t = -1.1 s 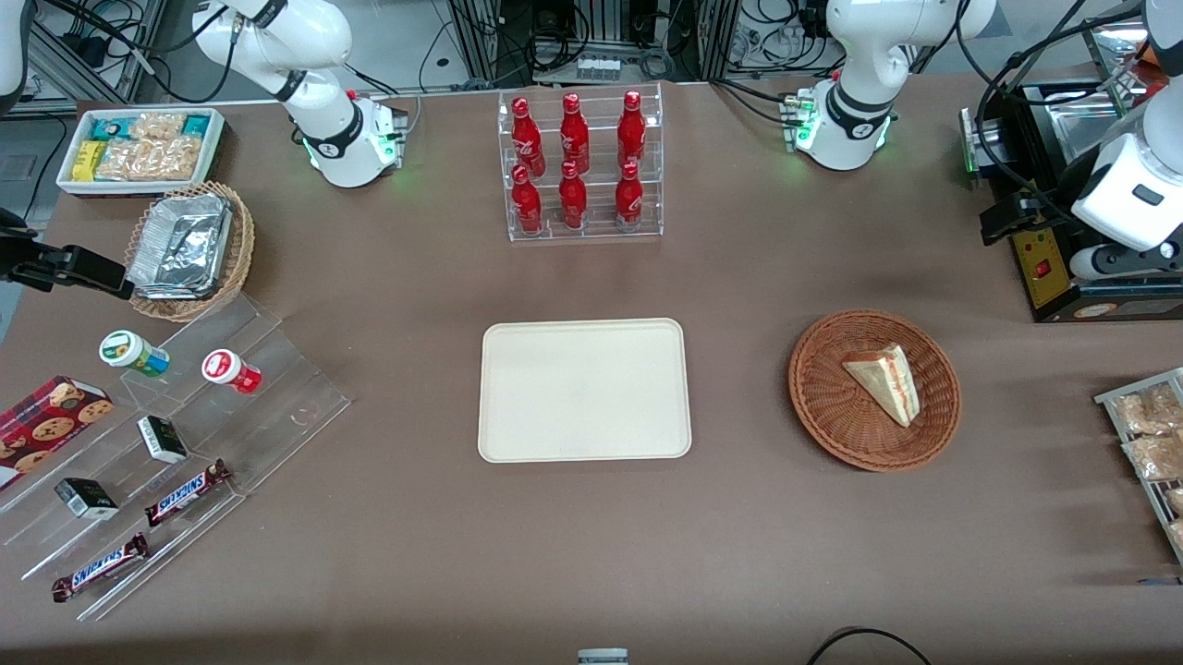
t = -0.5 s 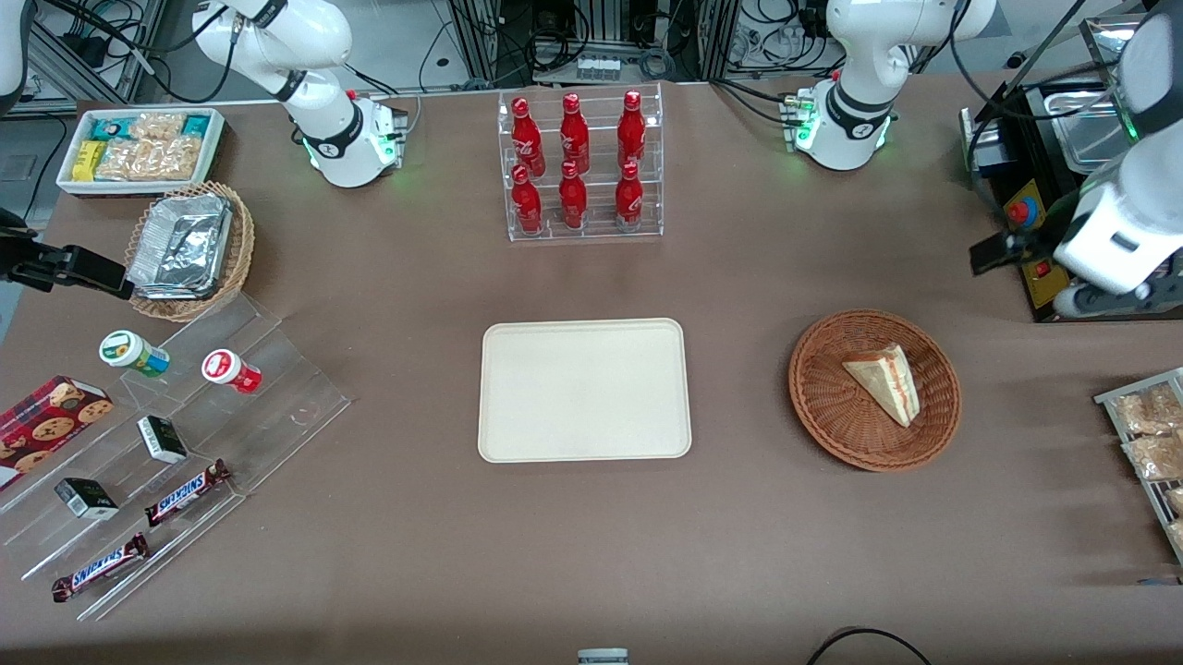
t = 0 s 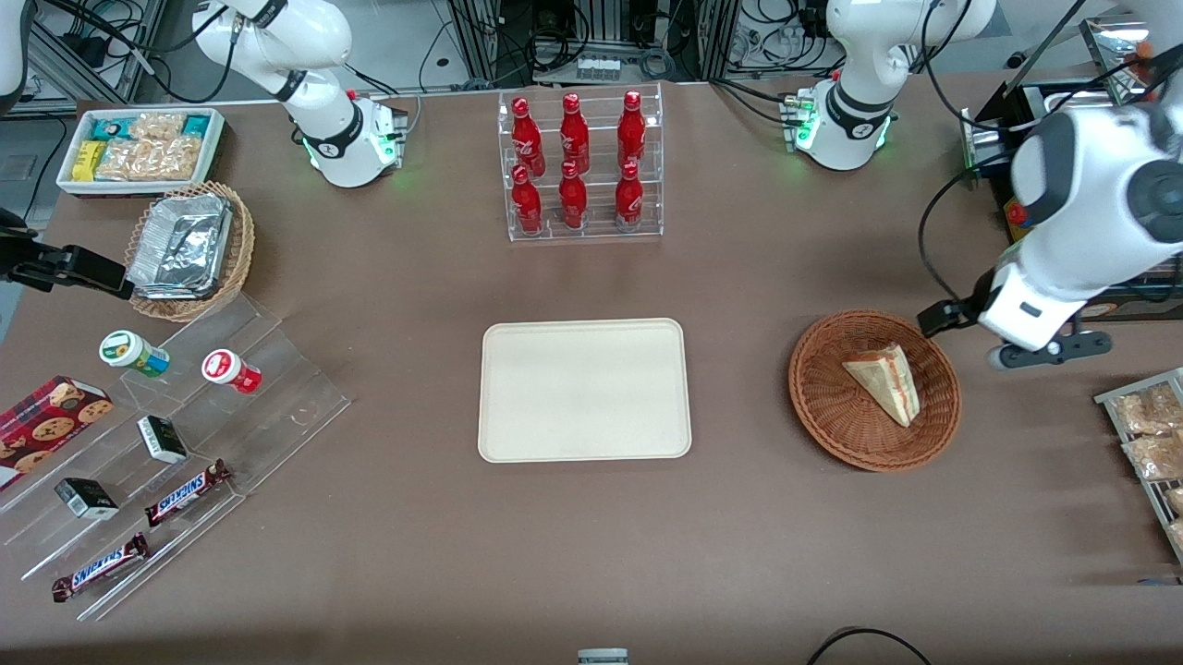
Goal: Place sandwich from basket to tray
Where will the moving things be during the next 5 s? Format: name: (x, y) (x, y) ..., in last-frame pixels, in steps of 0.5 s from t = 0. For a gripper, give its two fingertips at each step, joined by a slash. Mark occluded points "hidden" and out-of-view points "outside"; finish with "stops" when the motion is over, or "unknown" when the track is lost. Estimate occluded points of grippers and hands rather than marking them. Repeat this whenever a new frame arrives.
triangular sandwich: (887, 381) (887, 381) (887, 381) (887, 381) (832, 383) (767, 385) (702, 388) (657, 392) (638, 392) stops
gripper: (928, 330)/(989, 320) (894, 366)/(942, 346) (873, 383)/(915, 358) (870, 370)/(896, 355) (876, 364)/(886, 359) (812, 358)/(821, 356) (701, 355)/(710, 355) (646, 369)/(655, 369) (641, 370)/(649, 370) (635, 367)/(643, 368) (619, 366)/(653, 367)

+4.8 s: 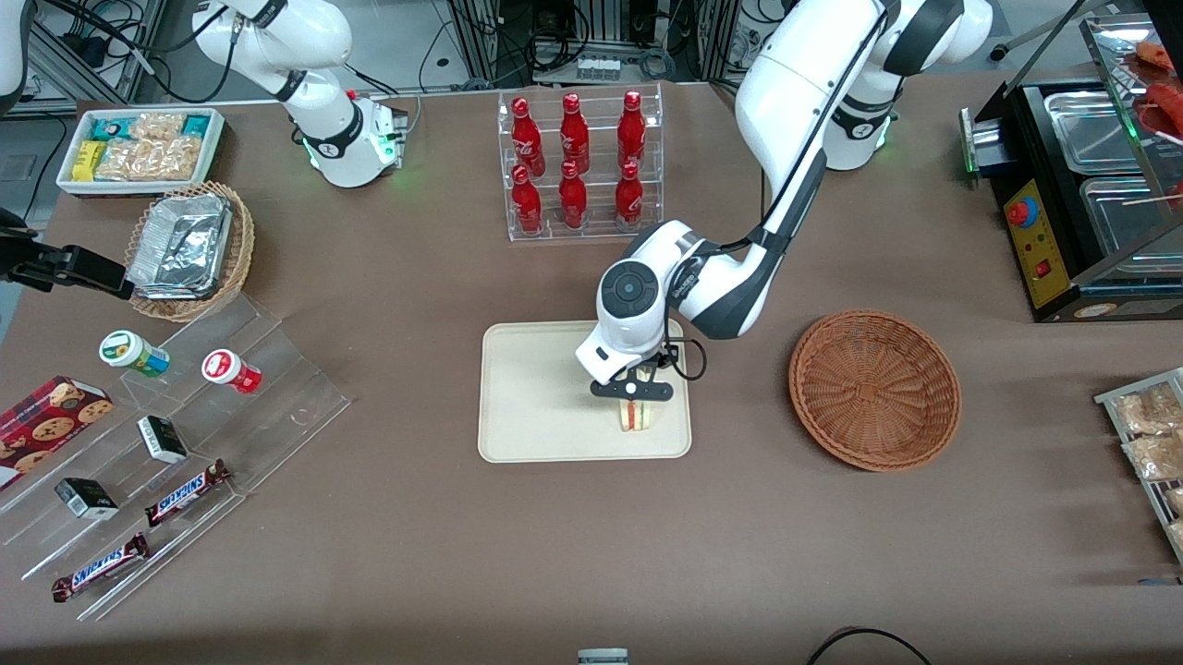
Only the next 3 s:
gripper: (628, 367)/(647, 367) (607, 368)/(657, 368) (616, 375)/(669, 373) (710, 386)/(768, 378) (831, 374)/(893, 370) (908, 336)/(974, 328) (977, 260)/(1052, 252)

